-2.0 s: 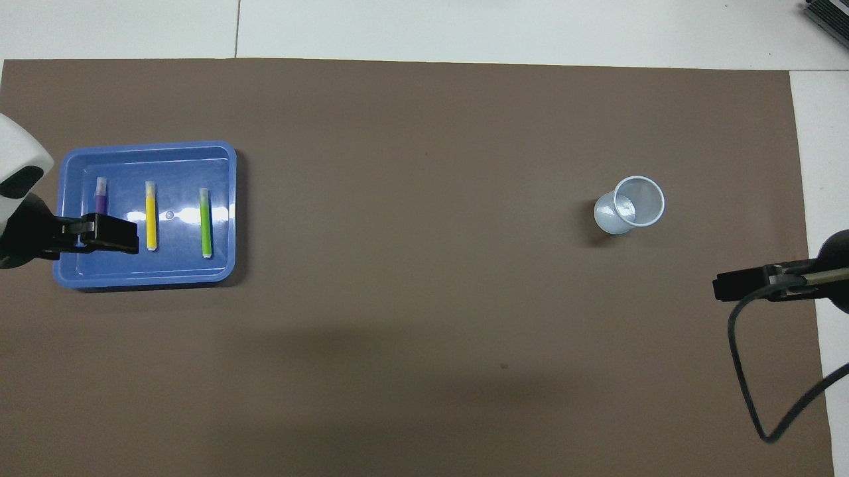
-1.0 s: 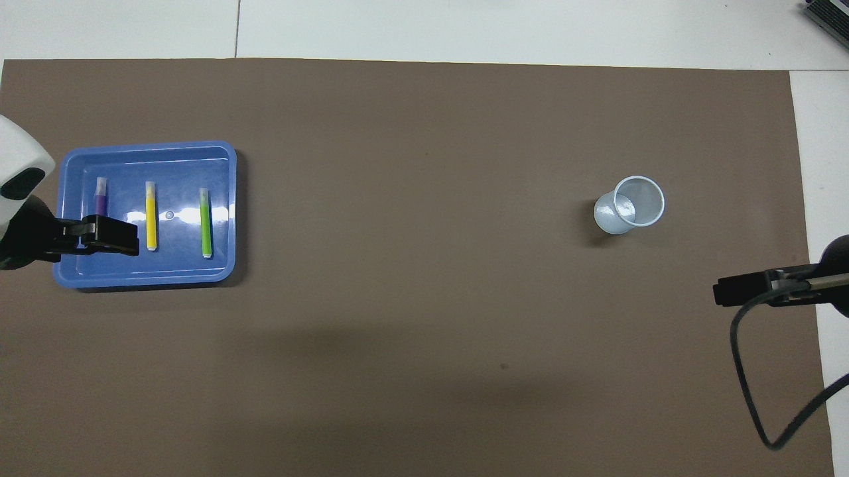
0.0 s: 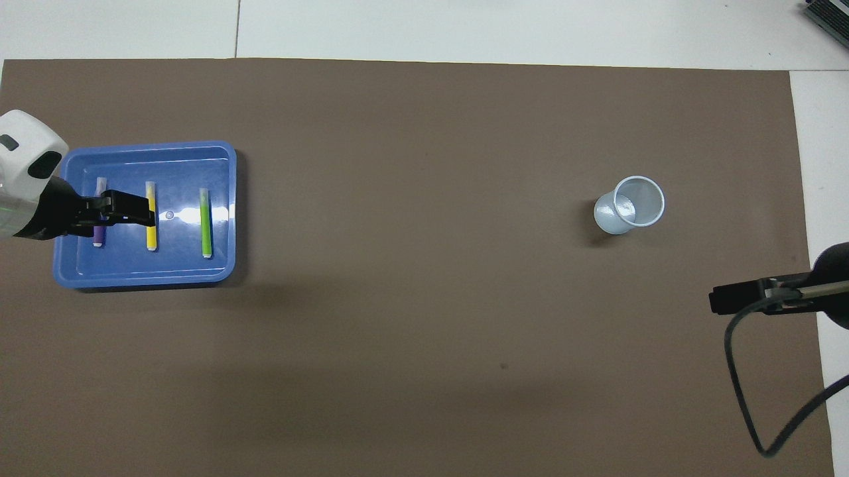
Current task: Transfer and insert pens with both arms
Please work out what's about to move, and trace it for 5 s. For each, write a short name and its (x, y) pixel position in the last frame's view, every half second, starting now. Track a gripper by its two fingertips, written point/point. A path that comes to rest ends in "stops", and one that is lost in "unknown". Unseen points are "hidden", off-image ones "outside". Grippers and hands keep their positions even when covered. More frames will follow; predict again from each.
green pen: (206, 223) (206, 223) (206, 223) (206, 223) (206, 223) (206, 223) (206, 222) (196, 220) (188, 209) (194, 225) (245, 234)
robot's left gripper: (147, 217)/(89, 228) (165, 201)/(112, 211) (187, 190)/(140, 199) (198, 198)/(156, 207) (209, 207)/(174, 214) (216, 210)/(191, 215) (208, 212)/(200, 214) (200, 209)/(192, 209) (190, 194)/(181, 196) (195, 210)/(187, 214) (244, 222)/(238, 229)
robot's right gripper: (795, 297)/(717, 303) (790, 297)/(712, 304) (792, 295)/(715, 305) (793, 295)/(716, 306) (792, 295)/(716, 306) (792, 296)/(715, 306) (789, 299)/(713, 310) (789, 300)/(712, 310) (783, 301)/(708, 311) (738, 310)/(672, 316) (653, 305)/(594, 301)

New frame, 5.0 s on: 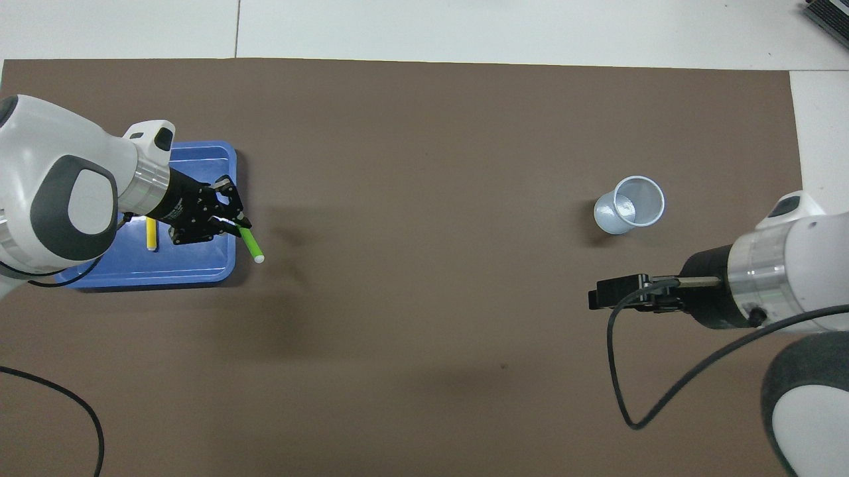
green pen: (245, 235) (321, 230) (351, 228) (390, 233) (408, 243) (423, 254) (426, 254) (426, 253) (426, 250) (431, 250) (465, 246)
robot's left gripper: (245, 222)/(238, 229) (319, 221)/(315, 230) (344, 219)/(342, 229) (386, 223)/(385, 233) (411, 235)/(410, 245) (425, 243)/(424, 253) (428, 244)/(427, 254) (428, 243)/(427, 253) (427, 242)/(426, 252) (437, 231)/(434, 260) (438, 214)/(430, 270)
robot's right gripper: (653, 305)/(594, 301) (574, 304)/(521, 299) (518, 296)/(467, 291) (468, 284)/(418, 277) (459, 264)/(412, 255) (453, 252)/(413, 244) (451, 249)/(423, 244) (448, 251)/(428, 247) (445, 249)/(436, 247) (446, 249)/(437, 248) (474, 244)/(464, 243)

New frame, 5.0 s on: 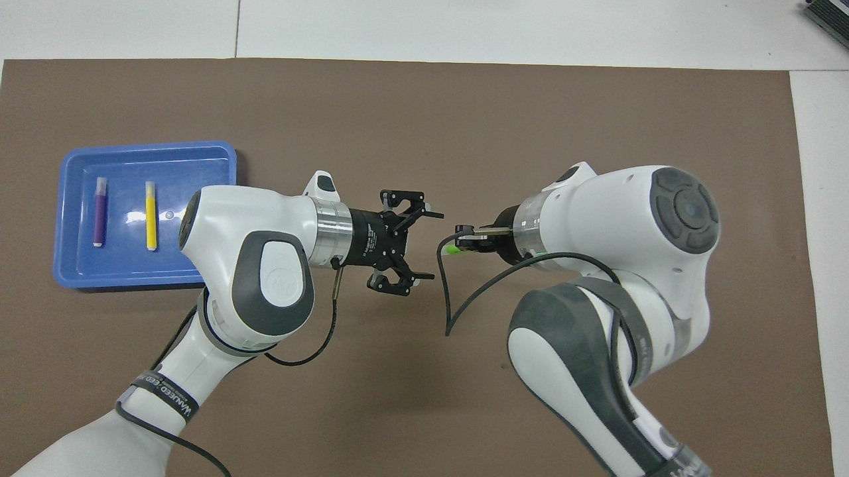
green pen: (466, 246) (557, 226) (646, 205) (672, 199) (661, 205) (652, 207) (648, 206) (629, 199) stops
robot's left gripper: (438, 214)/(430, 270) (391, 216)/(364, 262) (351, 219)/(312, 255) (281, 214)/(228, 225) (216, 195)/(161, 194) (181, 181)/(128, 175) (161, 167)/(113, 168) (154, 187)/(109, 191) (161, 202)/(123, 205) (160, 205)/(131, 208) (153, 207)/(143, 208)
robot's right gripper: (475, 244)/(465, 243) (561, 224)/(551, 224) (669, 195)/(660, 199) (690, 188)/(680, 192) (673, 198)/(664, 202) (660, 203)/(651, 207) (685, 202)/(642, 217) (733, 225)/(674, 237) (748, 237)/(685, 250) stops

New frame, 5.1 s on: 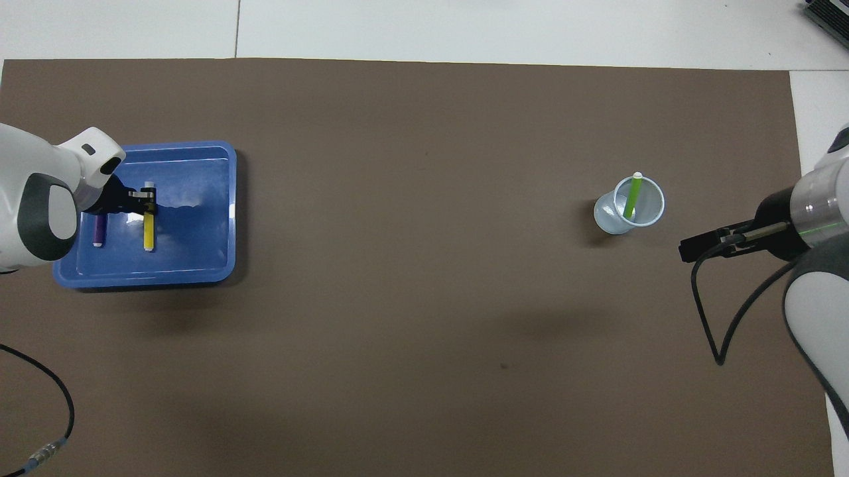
yellow pen: (149, 216) (146, 218) (165, 224) (197, 233) (292, 236) (364, 229) (410, 228) (437, 230) (442, 237) (445, 236) (450, 240)
robot's left gripper: (152, 207)/(144, 208) (149, 208)/(141, 209) (169, 213)/(161, 215) (239, 226)/(232, 232) (298, 226)/(293, 234) (361, 222)/(357, 231) (404, 220)/(402, 229) (432, 227)/(432, 237) (437, 231)/(437, 241) (439, 232)/(439, 241) (443, 235)/(443, 244)
robot's right gripper: (747, 240)/(684, 253) (746, 242)/(684, 255) (746, 244)/(683, 256) (746, 244)/(683, 257) (745, 245)/(683, 258) (699, 254)/(642, 260) (591, 255)/(538, 250) (516, 253)/(463, 242) (507, 252)/(456, 240) (492, 240)/(453, 230) (477, 240)/(448, 233)

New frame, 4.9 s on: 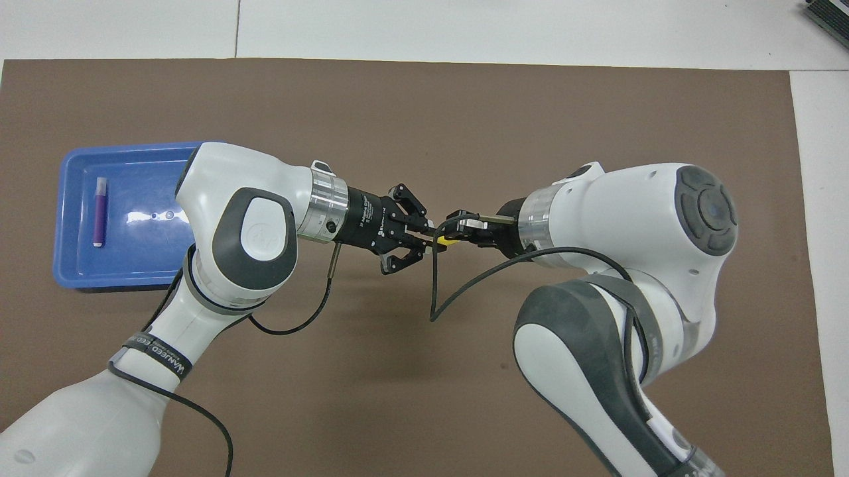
yellow pen: (450, 240) (452, 242) (455, 242) (455, 242) (456, 241) (487, 237) (618, 216) (656, 202) (648, 202) (642, 211) (635, 217)
robot's left gripper: (443, 234)/(442, 244) (444, 235)/(444, 245) (447, 237)/(446, 247) (446, 237)/(446, 246) (444, 225)/(443, 258) (435, 231)/(419, 286) (362, 236)/(327, 279) (295, 234)/(246, 254) (230, 206)/(179, 209) (176, 180)/(125, 178) (149, 162)/(100, 158)
robot's right gripper: (479, 240)/(447, 233) (477, 239)/(450, 233) (471, 237)/(455, 233) (467, 235)/(457, 232) (471, 233)/(461, 231) (528, 223)/(517, 223) (644, 203)/(634, 207) (677, 188)/(667, 194) (658, 190)/(648, 195) (647, 206)/(638, 210) (672, 202)/(629, 216)

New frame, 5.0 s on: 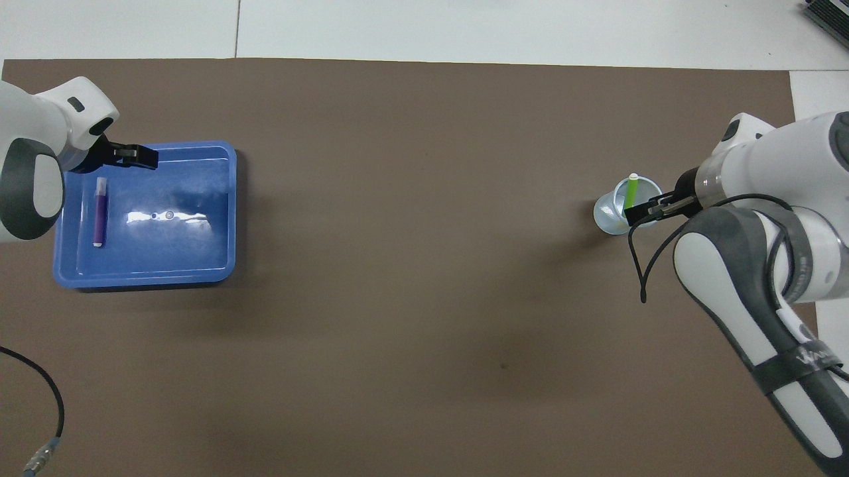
purple pen: (100, 212) (100, 212) (100, 212) (100, 212) (100, 212) (100, 212) (102, 212) (112, 213) (143, 213) (177, 232) (227, 238)
robot's left gripper: (149, 162)/(100, 158) (133, 157)/(84, 152) (117, 173)/(71, 171) (110, 184)/(68, 183) (109, 197)/(72, 197) (114, 208)/(82, 208) (105, 208)/(95, 208) (114, 209)/(106, 209) (146, 208)/(139, 209) (180, 227)/(174, 232) (229, 233)/(223, 238)
robot's right gripper: (672, 202)/(630, 216) (739, 204)/(681, 221) (766, 229)/(703, 247) (761, 231)/(699, 248) (761, 231)/(698, 249) (758, 232)/(696, 249) (758, 232)/(696, 250) (758, 232)/(695, 250) (757, 232)/(695, 250) (751, 233)/(689, 249) (706, 240)/(648, 250)

